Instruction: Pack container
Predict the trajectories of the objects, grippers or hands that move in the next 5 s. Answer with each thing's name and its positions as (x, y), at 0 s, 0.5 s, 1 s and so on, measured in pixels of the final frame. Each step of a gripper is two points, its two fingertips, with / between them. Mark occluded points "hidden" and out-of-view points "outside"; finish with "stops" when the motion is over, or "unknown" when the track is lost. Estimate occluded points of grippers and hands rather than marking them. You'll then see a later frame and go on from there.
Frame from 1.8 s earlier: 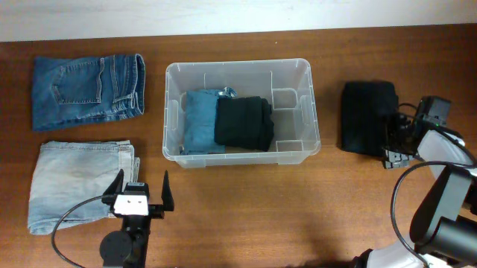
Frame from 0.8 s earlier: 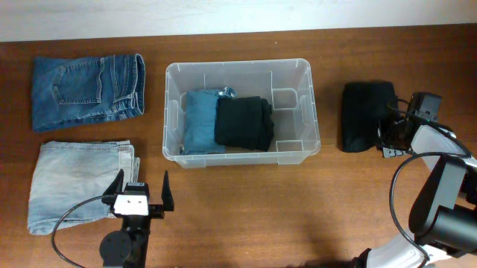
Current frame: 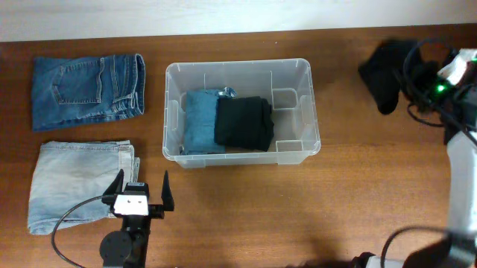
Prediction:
black folded garment: (391, 74) (316, 63) (285, 82) (253, 102) (256, 111) (262, 114) stops
robot's right gripper: (395, 68)/(395, 69) (322, 67)/(322, 67) (265, 91)/(266, 91) (250, 101)/(251, 102) (267, 99)/(281, 110) (266, 80)/(297, 84) (256, 86)/(291, 83) (263, 111)/(268, 110) (256, 121)/(256, 121) (244, 94)/(249, 94) (229, 117)/(233, 116)

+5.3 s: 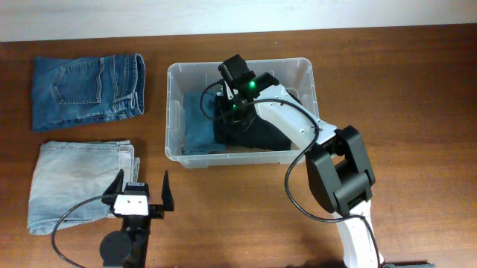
robot's left gripper: (124, 171)/(165, 173) (124, 171)/(165, 173) (124, 171)/(165, 173) (124, 171)/(165, 173) (124, 171)/(165, 173) (124, 171)/(165, 173) (124, 171)/(165, 173) (112, 162)/(158, 164) (85, 143)/(141, 146) (27, 50)/(90, 51) outside/(32, 100)
robot's right gripper: (229, 116)/(233, 116) (254, 99)/(263, 97) (276, 110)/(284, 109) (279, 116)/(287, 116) (281, 69)/(320, 71) (391, 70)/(423, 94) (403, 90)/(430, 117) (398, 99)/(425, 125) stops

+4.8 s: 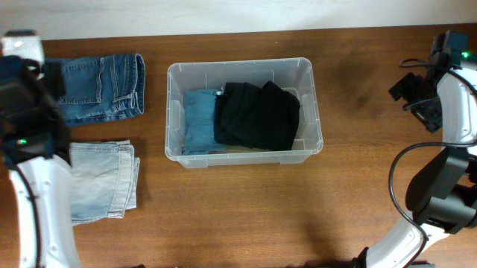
light blue folded jeans: (83, 184) (83, 184) (83, 184) (83, 184) (83, 184) (83, 184) (83, 184) (91, 182) (102, 182) (82, 136) (53, 80)
robot's left gripper: outside/(38, 61) outside/(36, 138) (17, 177)/(51, 164) (26, 189)/(57, 176) (31, 199)/(60, 184) (41, 188)/(65, 173) (45, 187)/(66, 172) (54, 183)/(68, 172) (69, 181)/(69, 181) (53, 155)/(54, 155) (17, 91)/(18, 90)

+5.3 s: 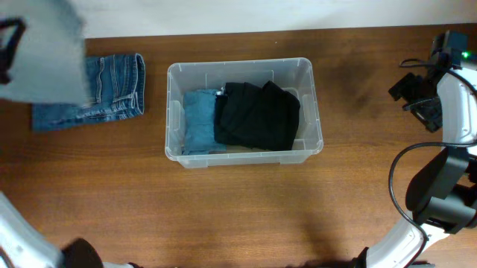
light blue folded jeans: (36, 46) (183, 53) (246, 62) (274, 68) (284, 76) (292, 84) (288, 87) (282, 92) (266, 98) (247, 105) (242, 111)
robot's left gripper: (23, 16)/(25, 17) (198, 11)/(199, 12) (263, 31)/(264, 31) (281, 43)/(283, 42) (299, 54)/(301, 54) (306, 63)/(307, 63) (302, 64)/(303, 64) (294, 67)/(295, 66) (250, 72)/(251, 72) (209, 99)/(216, 96) (201, 115)/(207, 112)

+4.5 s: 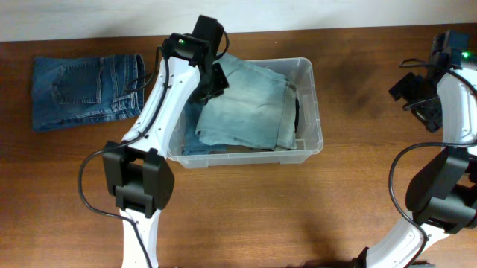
light blue folded jeans: (247, 105) (242, 111) (241, 112) stops
robot's left gripper: (209, 99)/(216, 96) (201, 115)/(207, 112) (196, 112)/(206, 108) (189, 67)/(201, 64) (201, 78)/(207, 77) (204, 94)/(209, 94) (207, 98)/(211, 97) (206, 93)/(211, 92) (247, 94)/(252, 94) (253, 109)/(257, 110) (246, 115)/(251, 116)

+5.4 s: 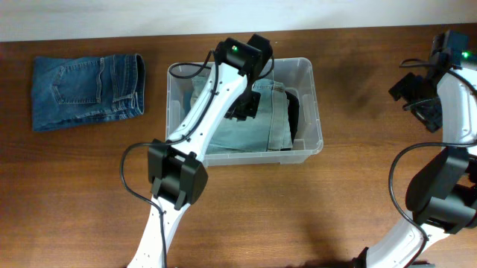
robot's left gripper: (234, 119)/(240, 120) (234, 133)/(236, 134) (255, 94)/(260, 95) (275, 106)/(275, 106) (266, 88)/(272, 90) (137, 41)/(177, 38) (18, 64)/(34, 53) (7, 114)/(34, 90) (24, 123)/(51, 103) (30, 124)/(56, 106) (37, 123)/(61, 106)

